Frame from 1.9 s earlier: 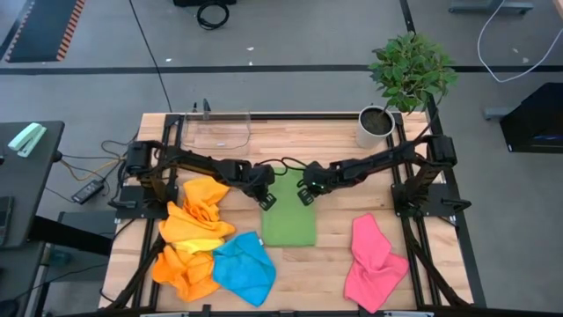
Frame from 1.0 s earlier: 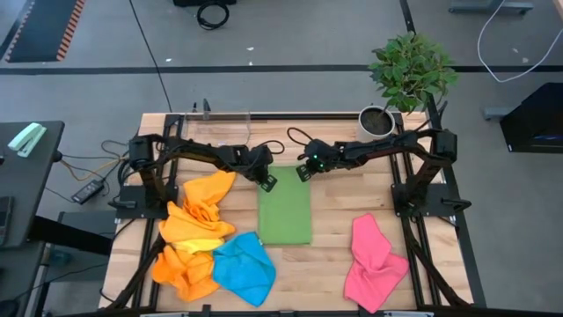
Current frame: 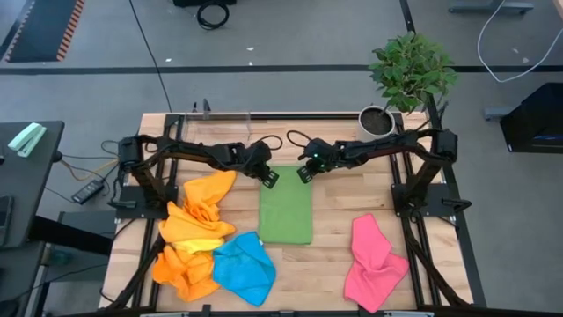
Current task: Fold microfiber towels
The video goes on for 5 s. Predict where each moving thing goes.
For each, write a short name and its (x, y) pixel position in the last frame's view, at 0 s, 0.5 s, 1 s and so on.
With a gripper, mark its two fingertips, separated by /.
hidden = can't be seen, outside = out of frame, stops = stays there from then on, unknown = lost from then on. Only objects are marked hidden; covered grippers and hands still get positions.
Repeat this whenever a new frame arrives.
green microfiber towel: (286, 204) (287, 204) (287, 204) (287, 204) (288, 204) (288, 205) (299, 225) stops
robot's left gripper: (269, 172)/(270, 173) (266, 170)/(266, 171) (269, 165)/(269, 166) (275, 225)/(275, 225) (270, 235)/(270, 235) (266, 237)/(266, 238) (273, 231)/(273, 231) (267, 194)/(268, 194) (273, 190)/(280, 190) stops
robot's right gripper: (305, 168)/(305, 168) (305, 182)/(305, 182) (306, 180)/(306, 179) (307, 226)/(307, 226) (307, 237)/(307, 237) (308, 239)/(308, 239) (317, 257)/(317, 256) (317, 201)/(317, 201) (321, 182)/(323, 181) (320, 186)/(327, 183) (317, 193)/(325, 189)

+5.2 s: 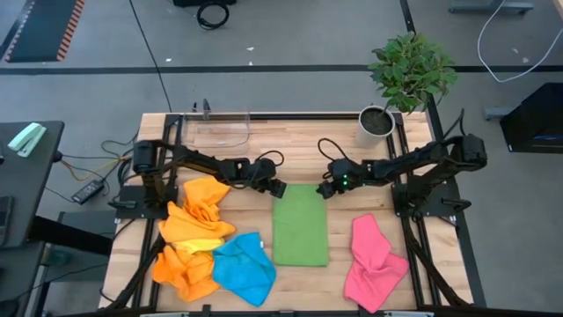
green microfiber towel: (300, 225) (300, 224) (298, 204) (295, 184) (295, 164) (298, 145) (299, 137) (294, 192) (297, 199) stops
robot's left gripper: (275, 190)/(283, 193) (277, 194)/(280, 195) (284, 172)/(285, 173) (281, 143)/(281, 144) (274, 192)/(274, 193) (282, 164)/(282, 165) (282, 127)/(282, 128) (274, 212)/(275, 213) (276, 186)/(276, 186) (277, 181)/(277, 182) (272, 171)/(276, 175)
robot's right gripper: (317, 191)/(324, 188) (319, 188)/(320, 187) (314, 171)/(314, 171) (318, 146)/(318, 146) (316, 197)/(316, 197) (312, 162)/(312, 162) (318, 127)/(318, 127) (320, 211)/(320, 211) (321, 190)/(321, 190) (320, 186)/(320, 186) (323, 182)/(323, 182)

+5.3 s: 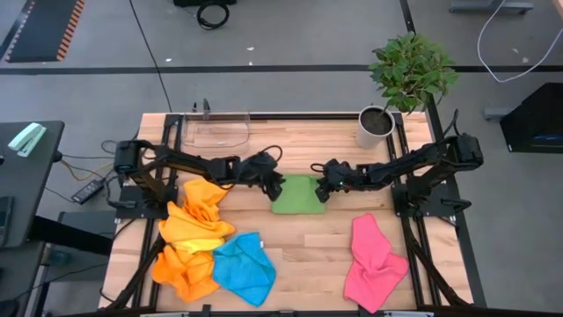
green microfiber towel: (298, 195) (298, 195) (298, 195) (298, 195) (300, 198) (302, 199) (302, 198) (301, 197) (296, 193) (302, 164) (304, 158)
robot's left gripper: (282, 177)/(285, 181) (280, 185)/(281, 186) (280, 187)/(280, 188) (281, 182)/(281, 183) (272, 182)/(272, 183) (282, 195)/(282, 196) (279, 206)/(279, 206) (259, 183)/(259, 184) (243, 190)/(244, 191) (241, 188)/(241, 188) (241, 184)/(241, 184)
robot's right gripper: (318, 181)/(318, 181) (316, 182)/(318, 180) (319, 172)/(325, 168) (323, 203)/(323, 202) (321, 212)/(321, 211) (322, 189)/(322, 189) (318, 185)/(318, 185) (297, 195)/(297, 195) (286, 190)/(286, 190) (292, 158)/(292, 158) (288, 153)/(288, 153)

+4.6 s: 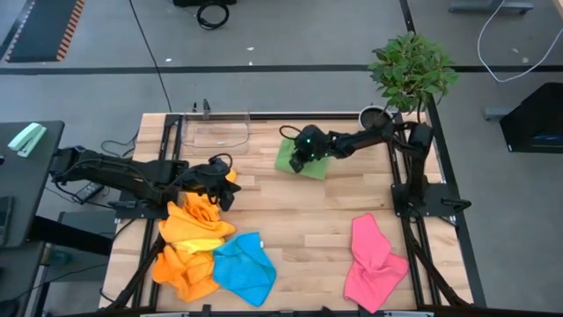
green microfiber towel: (304, 158) (304, 158) (300, 156) (296, 149) stops
blue microfiber towel: (245, 268) (245, 268) (245, 268) (245, 268) (245, 268) (245, 268) (245, 268) (245, 268) (252, 269) (279, 259) (277, 259)
robot's left gripper: (241, 188)/(241, 188) (241, 183)/(241, 183) (241, 182)/(242, 182) (241, 177)/(241, 177) (224, 171)/(229, 173) (225, 172)/(231, 177) (240, 198)/(241, 204) (243, 230)/(244, 238) (256, 241)/(256, 242) (278, 240)/(278, 240) (278, 240)/(278, 241)
robot's right gripper: (293, 156)/(293, 156) (293, 155)/(293, 155) (306, 164)/(306, 163) (303, 156)/(303, 156) (302, 145)/(302, 145) (303, 166)/(303, 166) (307, 207)/(307, 207) (315, 222)/(315, 222) (322, 227)/(322, 227) (310, 230)/(312, 221) (291, 244)/(292, 229)

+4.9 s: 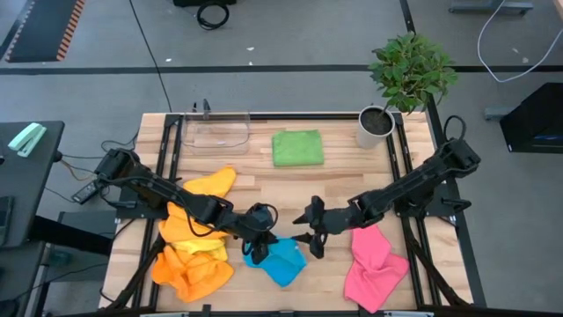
blue microfiber towel: (277, 259) (277, 258) (279, 250) (283, 245) (285, 242) (285, 242) (285, 242) (285, 240) (285, 234) (289, 222) (294, 210)
robot's left gripper: (278, 240)/(278, 241) (278, 237)/(278, 238) (277, 225)/(278, 230) (247, 219)/(256, 231) (245, 244)/(255, 256) (246, 248)/(255, 258) (249, 253)/(249, 253) (226, 260)/(226, 261) (217, 266)/(217, 267) (246, 214)/(246, 215) (244, 209)/(244, 209)
robot's right gripper: (292, 239)/(293, 224) (291, 240)/(291, 232) (300, 233)/(300, 233) (317, 219)/(317, 219) (318, 217)/(318, 217) (318, 217)/(318, 217) (320, 216)/(320, 216) (336, 201)/(336, 201) (346, 218)/(346, 218) (327, 164)/(327, 164) (310, 151)/(312, 148)

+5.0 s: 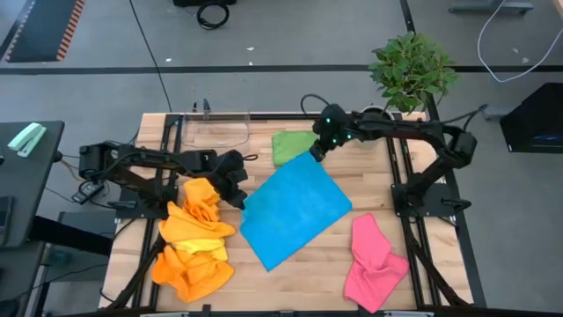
blue microfiber towel: (294, 210) (294, 210) (294, 217) (293, 223) (293, 229) stops
robot's left gripper: (244, 209)/(244, 209) (244, 216)/(244, 216) (243, 217)/(243, 217) (240, 241)/(241, 241) (245, 255)/(245, 255) (236, 259)/(236, 264) (230, 261)/(223, 272) (239, 264)/(233, 274) (245, 267)/(239, 277) (252, 272)/(247, 281) (248, 275)/(243, 285)
robot's right gripper: (310, 151)/(312, 148) (299, 205)/(304, 203) (277, 251)/(277, 251) (309, 269)/(309, 269) (322, 284)/(322, 284) (312, 296)/(312, 292) (315, 306)/(314, 294) (310, 300)/(310, 288) (320, 292)/(320, 292) stops

